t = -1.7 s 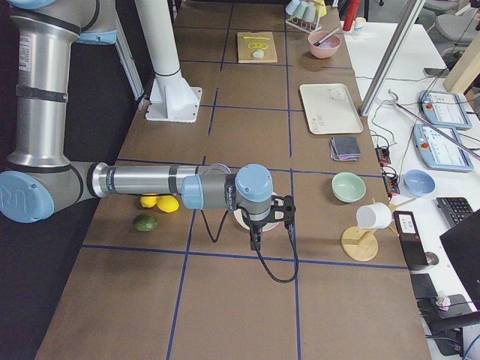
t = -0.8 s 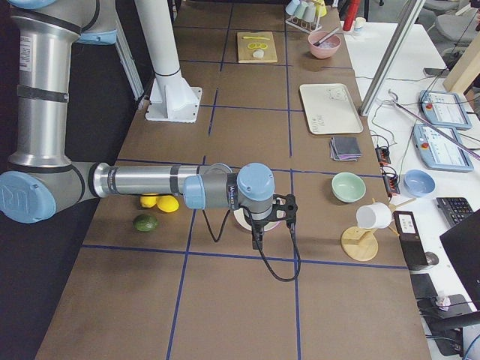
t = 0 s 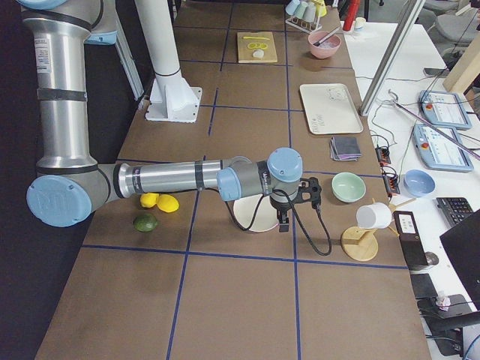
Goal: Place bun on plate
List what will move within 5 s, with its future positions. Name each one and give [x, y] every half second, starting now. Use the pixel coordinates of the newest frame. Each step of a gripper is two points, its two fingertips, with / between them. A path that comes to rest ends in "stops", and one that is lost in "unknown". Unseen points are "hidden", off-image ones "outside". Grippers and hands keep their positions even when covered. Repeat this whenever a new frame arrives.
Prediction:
round cream plate: [257, 211] [258, 211] [259, 211] [259, 211] [259, 211] [269, 183] [280, 150] [280, 131] [273, 120] [265, 108] [263, 103]
robot's right gripper: [280, 202]/[282, 227] [281, 210]/[282, 233] [265, 218]/[264, 240] [261, 223]/[260, 243] [261, 228]/[261, 234] [262, 215]/[262, 217] [279, 175]/[279, 176] [279, 131]/[278, 132] [262, 113]/[261, 114] [257, 113]/[257, 114] [258, 113]/[257, 116]

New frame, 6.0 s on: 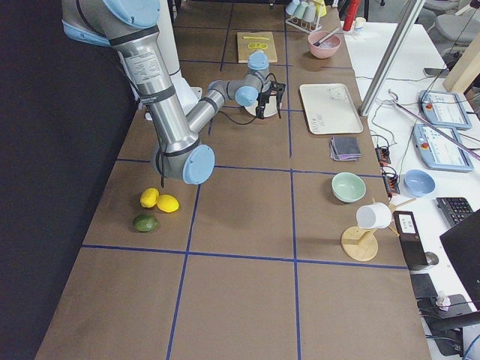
small white bun: [258, 53] [258, 53] [258, 53] [258, 53] [258, 53] [260, 55] [263, 58] [266, 61] [265, 77] [264, 96] [263, 100]
robot's left gripper: [268, 15]/[268, 21] [258, 36]/[258, 44] [256, 48]/[256, 56] [256, 50]/[256, 58] [256, 52]/[257, 58] [256, 54]/[257, 56] [257, 52]/[257, 53] [264, 59]/[264, 61] [265, 81]/[266, 83] [261, 97]/[262, 100] [261, 103]/[262, 106]
robot's right gripper: [271, 107]/[268, 121] [282, 118]/[282, 134] [285, 140]/[287, 157] [285, 145]/[287, 163] [286, 145]/[288, 163] [287, 144]/[289, 163] [288, 146]/[290, 165] [285, 161]/[287, 181] [276, 191]/[279, 215] [273, 202]/[275, 227] [273, 202]/[276, 228]

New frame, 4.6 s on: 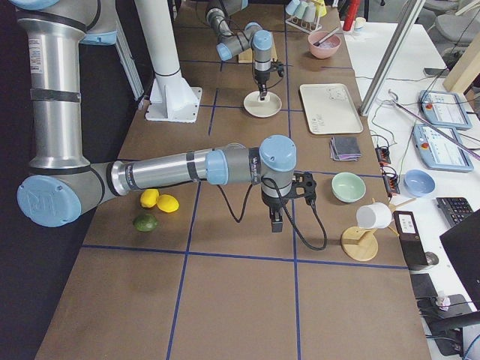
robot's left gripper: [261, 99]/[262, 102] [262, 103]/[262, 106] [261, 99]/[263, 106] [267, 75]/[269, 86] [275, 37]/[273, 47] [282, 0]/[279, 9] outside outside outside outside outside
robot's right gripper: [273, 202]/[275, 228] [273, 202]/[276, 228] [273, 202]/[276, 228] [273, 204]/[275, 230] [270, 218]/[272, 246] [265, 229]/[267, 256] [268, 228]/[268, 256] [269, 227]/[270, 254] stops

